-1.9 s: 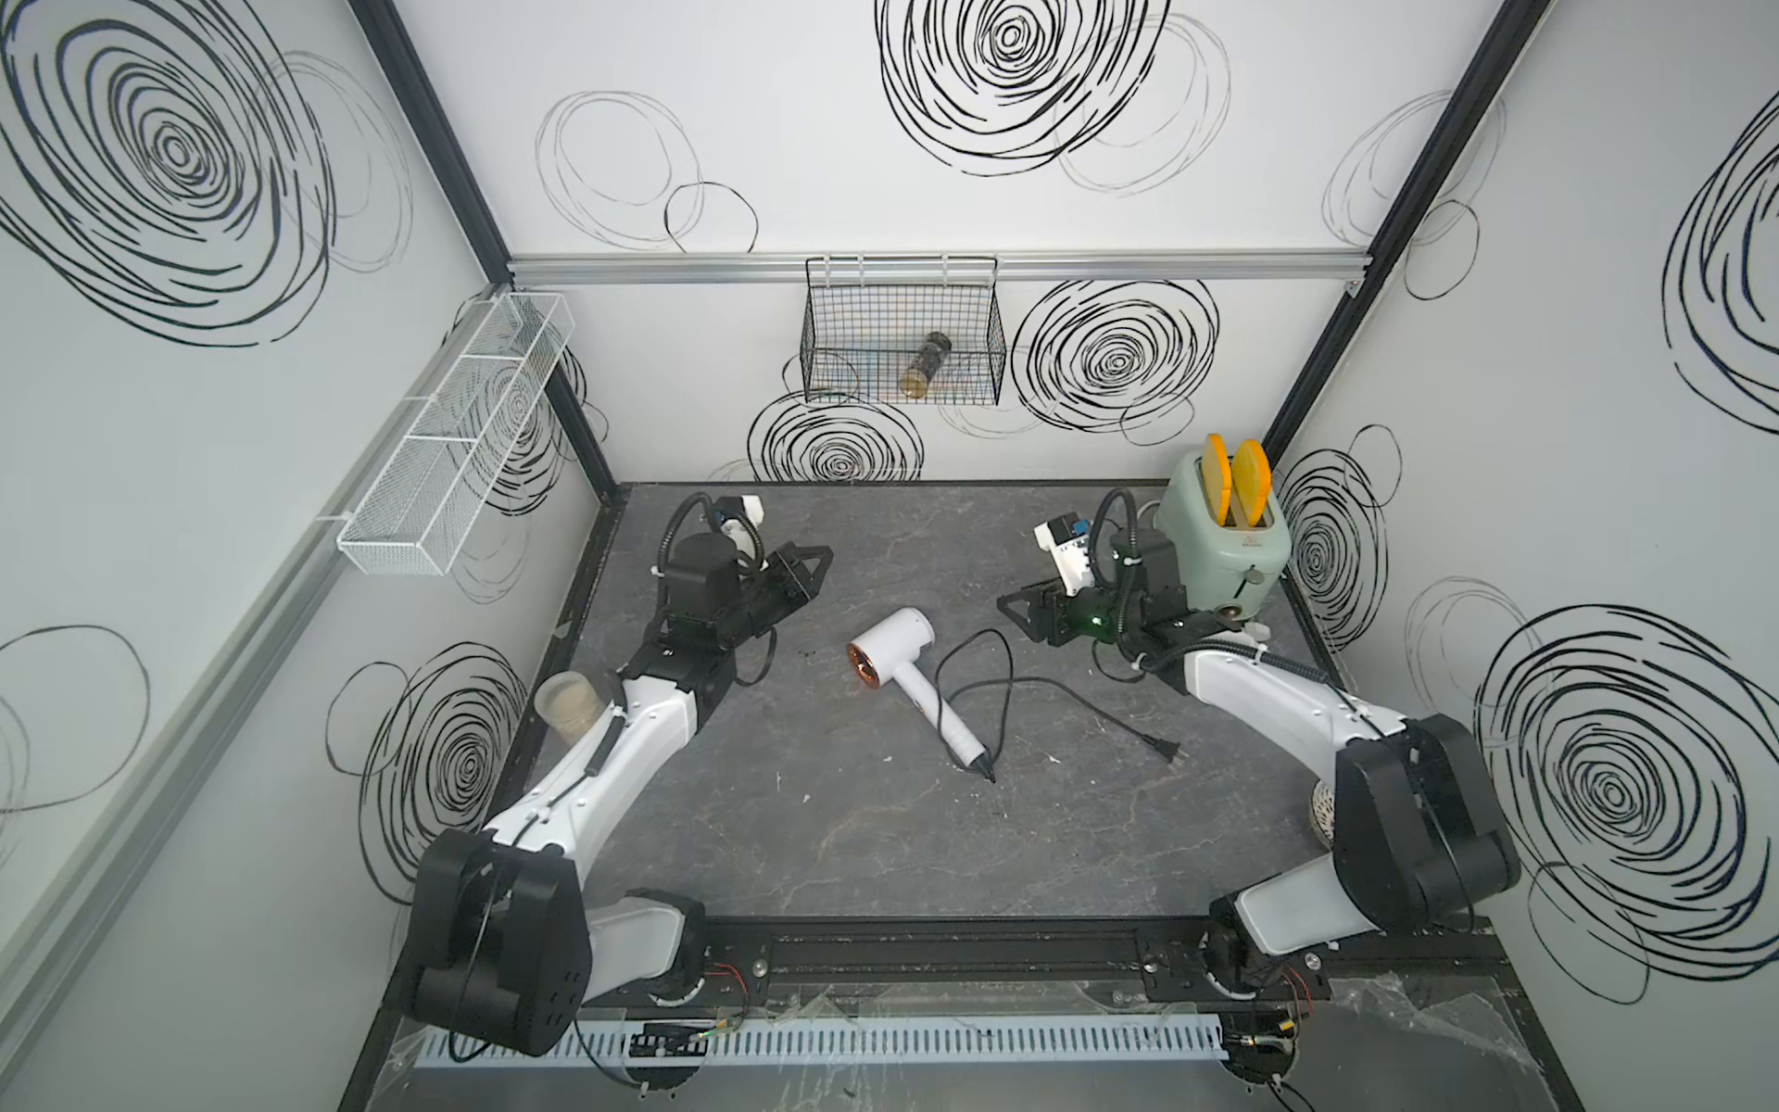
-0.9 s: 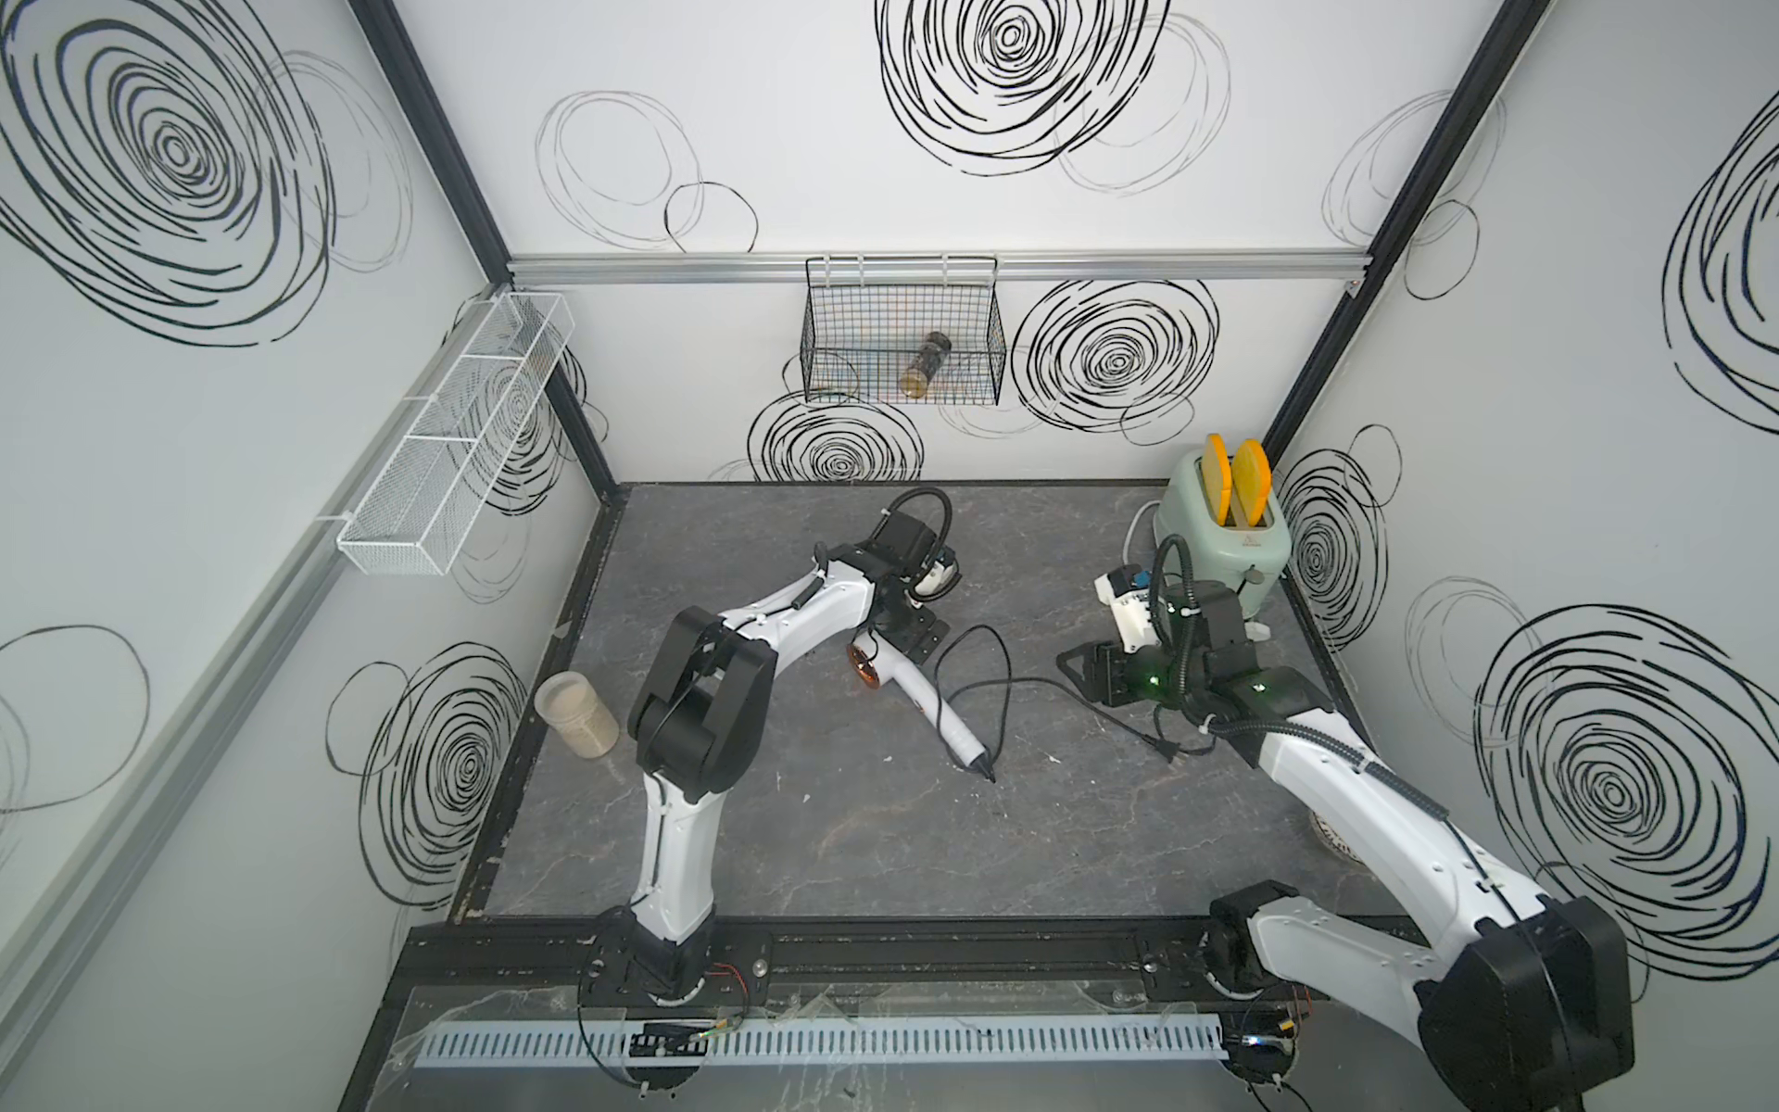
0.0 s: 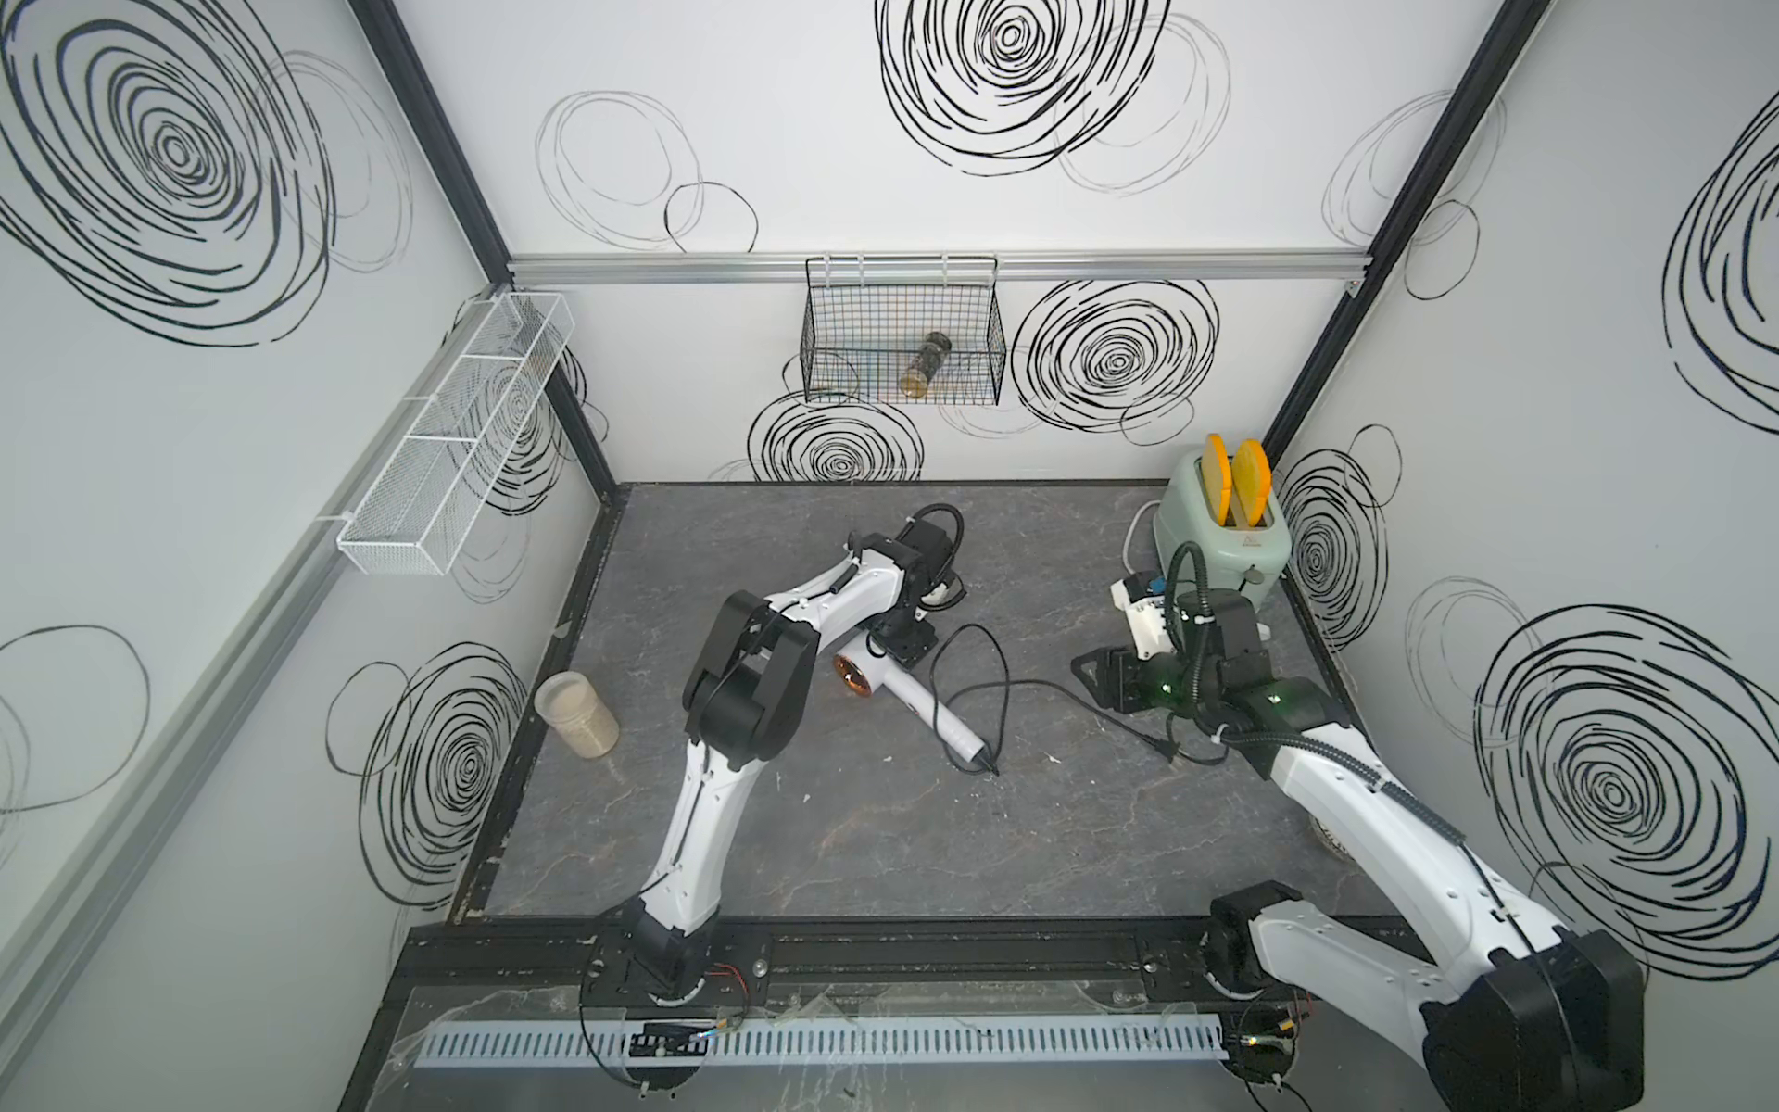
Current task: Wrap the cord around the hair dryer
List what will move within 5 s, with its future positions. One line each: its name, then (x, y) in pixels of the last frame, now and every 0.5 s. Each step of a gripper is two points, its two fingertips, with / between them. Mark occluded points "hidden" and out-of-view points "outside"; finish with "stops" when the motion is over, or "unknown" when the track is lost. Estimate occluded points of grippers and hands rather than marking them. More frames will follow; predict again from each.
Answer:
white hair dryer: (901, 684) (863, 660) (845, 639) (840, 633) (836, 627) (831, 619) (831, 605) (836, 573) (861, 628) (861, 559) (843, 516)
black power cord: (1020, 692) (983, 682) (928, 662) (924, 669) (920, 676) (922, 672) (926, 656) (904, 644) (919, 623) (931, 568) (914, 567)
left gripper: (903, 664)/(934, 642) (838, 638)/(871, 619) (812, 620)/(840, 598) (804, 617)/(832, 593) (797, 613)/(824, 588) (792, 605)/(821, 581) (791, 595)/(821, 574) (795, 570)/(822, 553) (830, 614)/(858, 586) (823, 556)/(831, 521) (795, 529)/(805, 495)
right gripper: (1095, 701)/(1070, 664) (1061, 700)/(1039, 673) (1051, 695)/(1037, 678) (1037, 692)/(1024, 677) (1027, 692)/(1016, 677) (1036, 703)/(1024, 685) (1034, 711)/(1020, 688) (997, 693)/(983, 668) (1017, 574)/(1006, 549) (1027, 609)/(1016, 586) (1028, 703)/(1015, 679)

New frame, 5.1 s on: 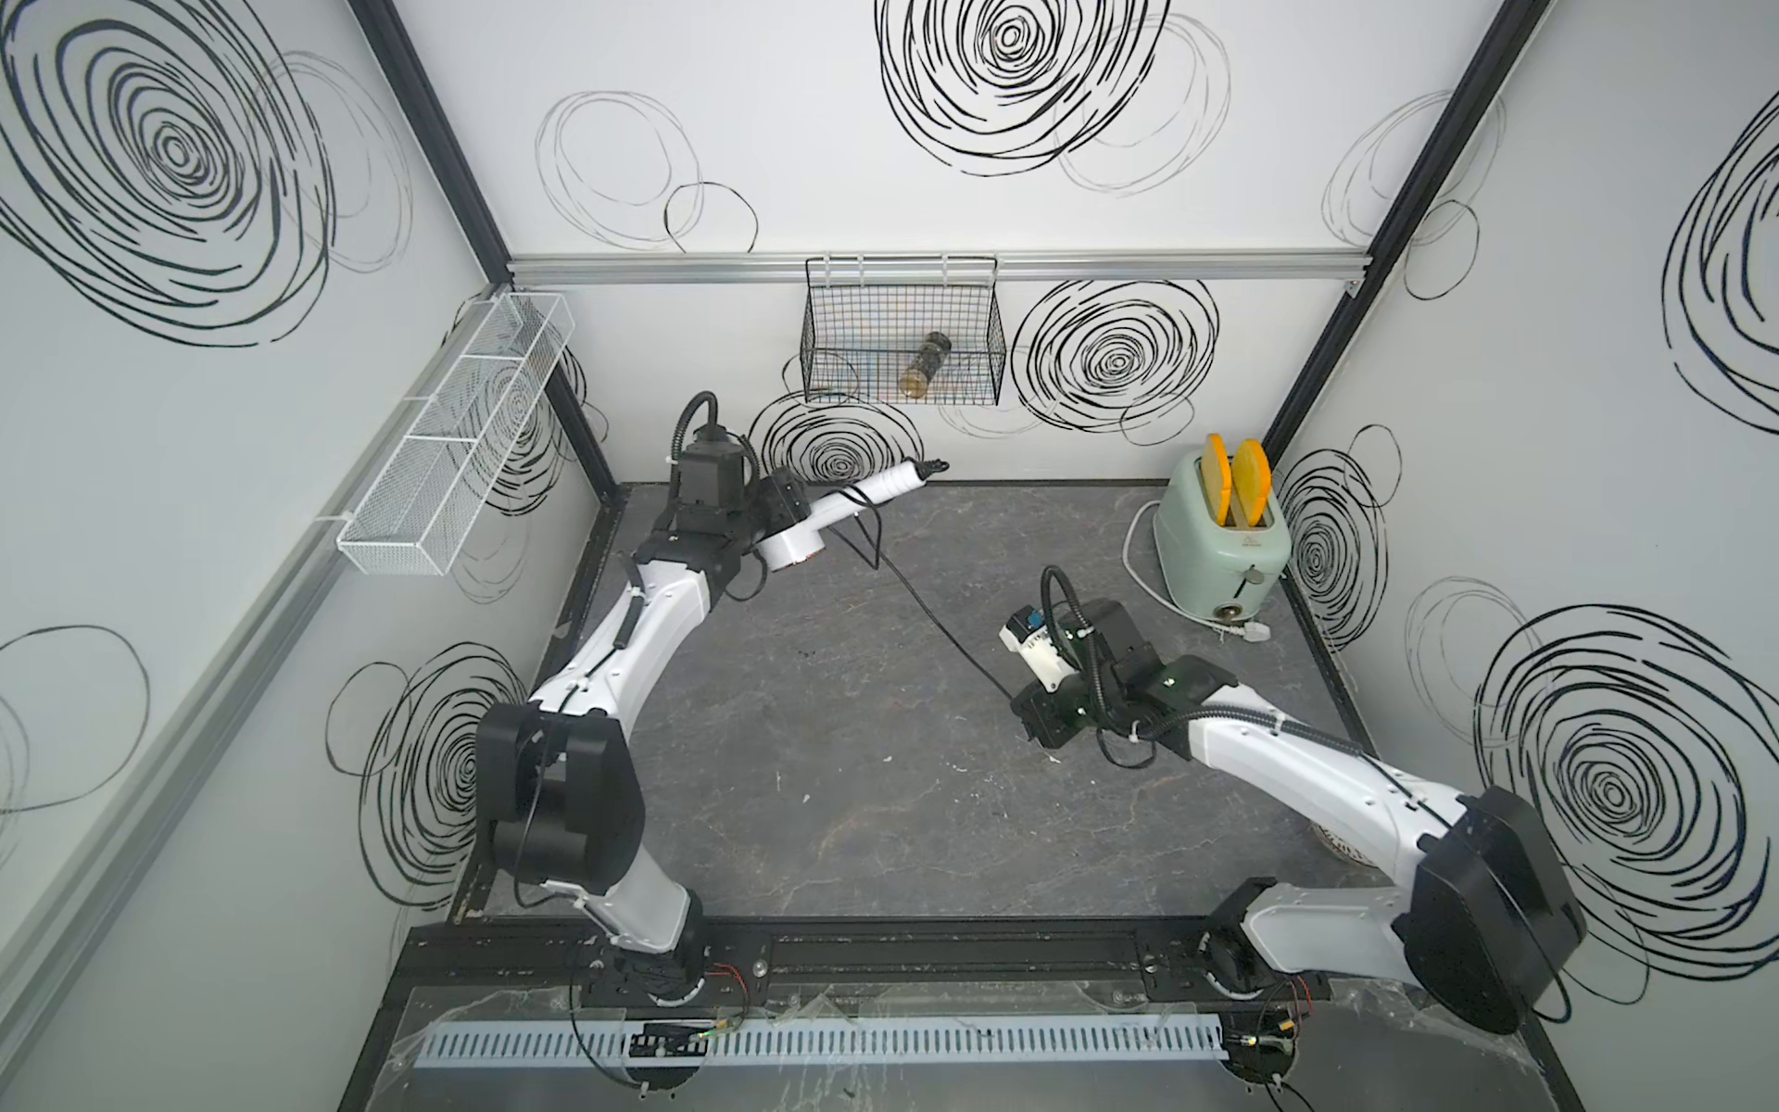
white hair dryer: (837, 512) (834, 542) (910, 634) (917, 666) (887, 588) (867, 544) (905, 580) (929, 635) (950, 681) (923, 608) (901, 584)
black power cord: (906, 573) (884, 584) (933, 610) (939, 621) (923, 583) (908, 575) (901, 602) (944, 618) (960, 666) (936, 619) (920, 603)
left gripper: (787, 528)/(801, 495) (787, 556)/(812, 534) (877, 619)/(908, 598) (895, 648)/(929, 616) (851, 581)/(878, 543) (816, 560)/(834, 528) (853, 592)/(874, 569) (876, 634)/(900, 612) (922, 671)/(954, 639) (882, 617)/(904, 582) (848, 606)/(862, 575)
right gripper: (1028, 728)/(1015, 703) (992, 698)/(978, 673) (1007, 570)/(996, 545) (1042, 551)/(1031, 527) (1038, 625)/(1027, 602) (1003, 704)/(990, 681) (955, 678)/(941, 654) (998, 589)/(987, 563) (1001, 585)/(990, 562) (993, 643)/(980, 621) (973, 695)/(959, 673)

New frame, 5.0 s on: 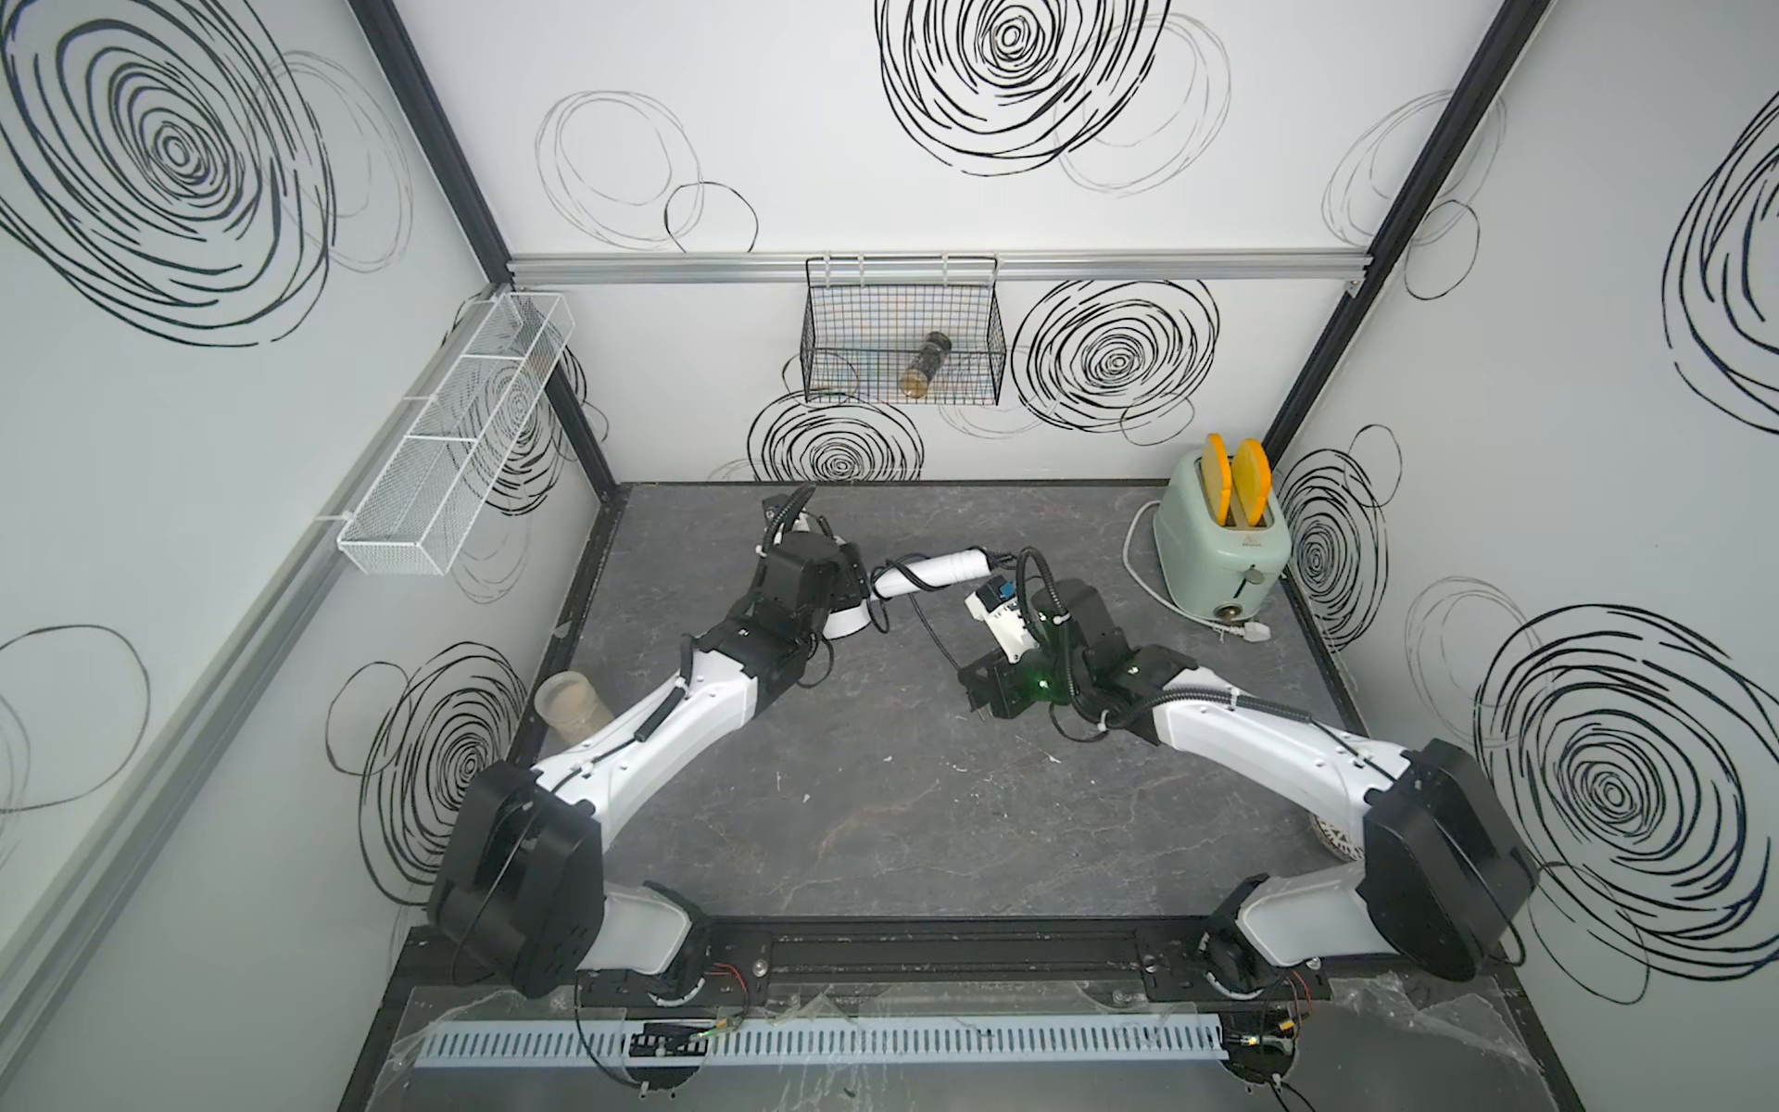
white hair dryer: (901, 584) (926, 612) (928, 659) (904, 642) (893, 647) (887, 631) (895, 622) (898, 625) (903, 646) stops
black power cord: (920, 603) (931, 617) (937, 651) (920, 641) (915, 647) (919, 633) (920, 623) (925, 625) (926, 648) stops
left gripper: (848, 606)/(862, 575) (864, 625)/(887, 600) (889, 648)/(917, 623) (858, 638)/(885, 615) (844, 646)/(874, 626) (842, 633)/(873, 616) (849, 625)/(881, 608) (853, 623)/(889, 609) (861, 634)/(895, 620) stops
right gripper: (973, 695)/(959, 673) (976, 656)/(962, 634) (984, 628)/(970, 609) (994, 641)/(985, 621) (993, 659)/(984, 642) (971, 666)/(960, 650) (993, 697)/(975, 670) (1065, 640)/(1048, 604) (1057, 619)/(1037, 592) (1028, 636)/(1006, 616) (1014, 663)/(996, 645)

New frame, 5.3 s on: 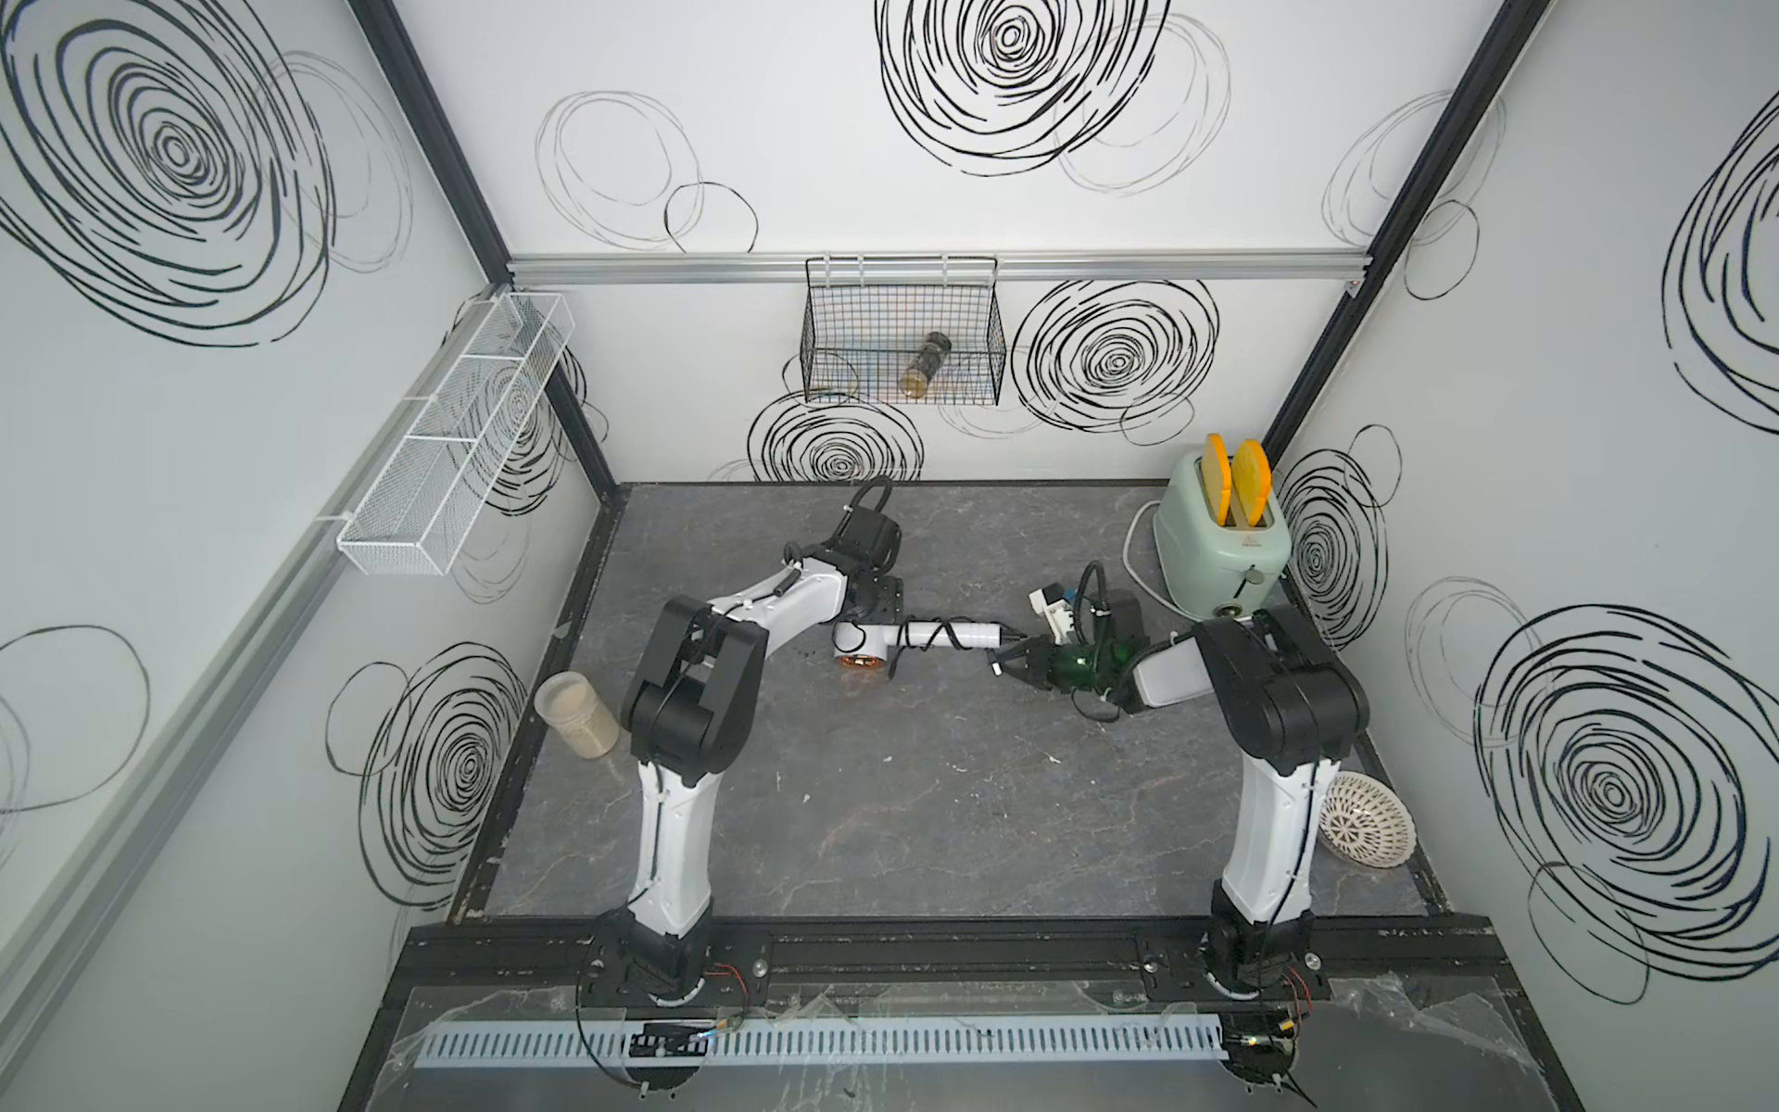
left gripper: (867, 623)/(901, 612) (870, 616)/(914, 609) (867, 611)/(919, 607) (856, 600)/(909, 597) (837, 578)/(881, 575) (745, 614)/(778, 609) (725, 628)/(767, 628) (711, 628)/(759, 627) stops
right gripper: (1009, 676)/(992, 659) (1038, 679)/(1017, 658) (1072, 675)/(1053, 648) (1101, 673)/(1088, 639) (1123, 681)/(1117, 639) (1137, 681)/(1142, 637) (1145, 673)/(1154, 628) (1147, 680)/(1152, 632) (1136, 686)/(1138, 636) stops

